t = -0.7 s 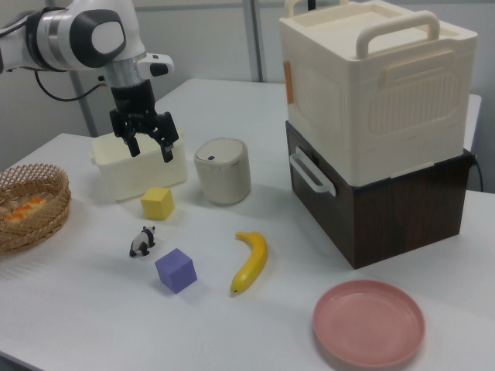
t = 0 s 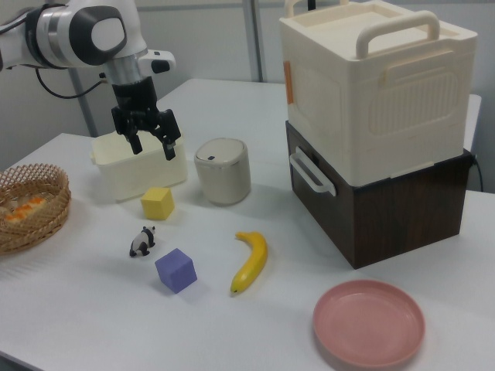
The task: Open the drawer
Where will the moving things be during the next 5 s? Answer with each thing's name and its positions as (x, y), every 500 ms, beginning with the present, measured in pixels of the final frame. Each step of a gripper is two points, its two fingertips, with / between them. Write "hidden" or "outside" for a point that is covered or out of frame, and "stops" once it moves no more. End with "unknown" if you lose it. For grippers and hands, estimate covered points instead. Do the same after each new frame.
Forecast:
gripper: (171, 159)/(141, 154) (172, 159)/(142, 154) (172, 159)/(142, 154) (172, 160)/(142, 155) (171, 161)/(141, 156) (171, 161)/(141, 156) (170, 162)/(140, 157) (170, 163)/(140, 158) (175, 158)/(146, 153) (226, 160)/(189, 165) (275, 159)/(244, 174)

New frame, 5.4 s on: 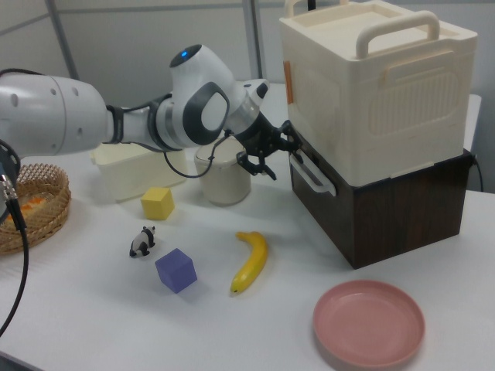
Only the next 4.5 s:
dark wooden drawer with white handle: (362, 166) (362, 166) (360, 167) (357, 168) (355, 169) (347, 172) (334, 176) (320, 180) stops
gripper: (301, 161)/(275, 177) (310, 167)/(296, 179) (312, 173)/(303, 182) (310, 177)/(303, 184) (304, 179)/(298, 185) (295, 184)/(289, 189) (283, 188)/(277, 193) (260, 196)/(253, 201) (219, 204)/(209, 207) (178, 174)/(159, 171)

